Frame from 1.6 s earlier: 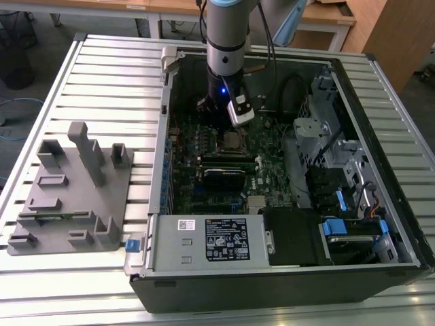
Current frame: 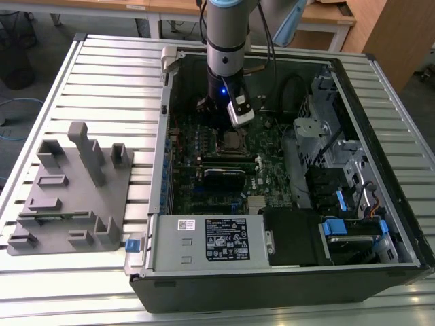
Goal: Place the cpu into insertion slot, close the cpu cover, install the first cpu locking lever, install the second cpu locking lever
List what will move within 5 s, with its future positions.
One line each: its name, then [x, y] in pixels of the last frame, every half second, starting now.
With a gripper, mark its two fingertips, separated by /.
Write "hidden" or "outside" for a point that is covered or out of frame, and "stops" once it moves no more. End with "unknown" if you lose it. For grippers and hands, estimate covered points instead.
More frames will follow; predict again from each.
black robot gripper: [219, 141]/[222, 141] [219, 140]/[222, 140] [219, 139]/[222, 139] [219, 138]/[222, 138] [219, 137]/[223, 137] [221, 137]/[225, 137] [224, 137]/[227, 137] [227, 137]/[230, 137] stops

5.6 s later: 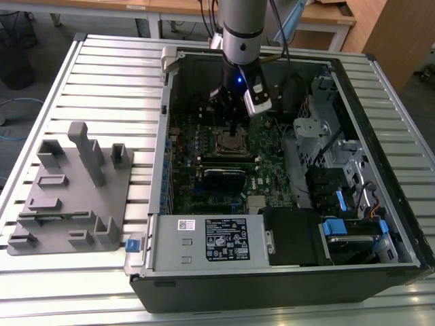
black robot gripper: [231, 136]/[235, 136] [231, 134]/[235, 134] [232, 132]/[235, 132] [232, 131]/[235, 131] [232, 129]/[235, 129] [232, 127]/[236, 127] [232, 126]/[235, 126] [230, 125]/[234, 125] [229, 125]/[232, 125] stops

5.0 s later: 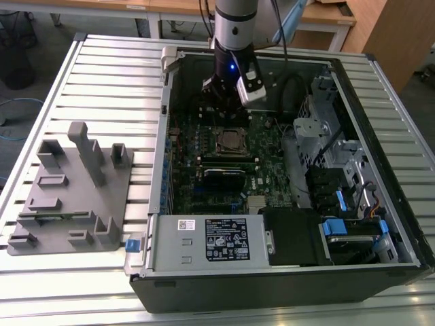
black robot gripper: [226, 124]/[229, 124] [223, 124]/[226, 124] [220, 123]/[224, 123] [217, 123]/[221, 123] [217, 122]/[220, 122] [215, 121]/[218, 121] [212, 121]/[216, 121] [209, 121]/[213, 121] stops

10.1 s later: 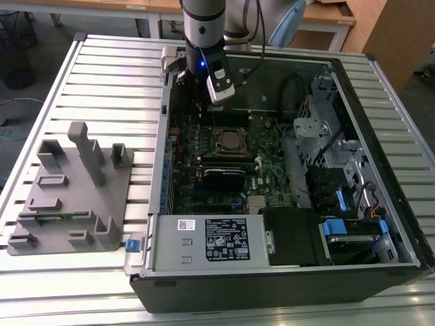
metal cpu locking lever: [213, 119] [213, 119] [213, 119] [213, 119] [213, 119] [213, 119] [213, 119] [216, 119] [219, 119] [223, 120] [227, 120]
black robot gripper: [202, 115]/[205, 115] [202, 115]/[206, 115] [203, 114]/[206, 114] [203, 114]/[206, 114] [203, 113]/[207, 113] [203, 113]/[207, 113] [204, 112]/[207, 112] [206, 112]/[209, 112] [209, 113]/[213, 113] [213, 113]/[216, 113] [216, 113]/[220, 113]

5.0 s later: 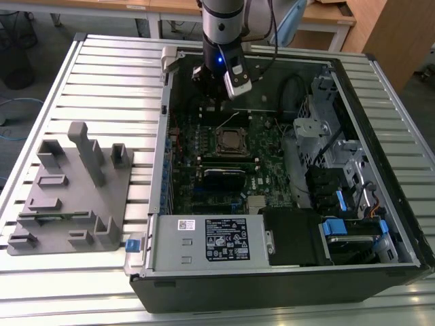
black robot gripper: [216, 113]/[220, 113] [216, 113]/[220, 113] [217, 114]/[220, 114] [220, 114]/[223, 114] [222, 115]/[225, 115] [223, 116]/[227, 116] [224, 117]/[228, 117] stops

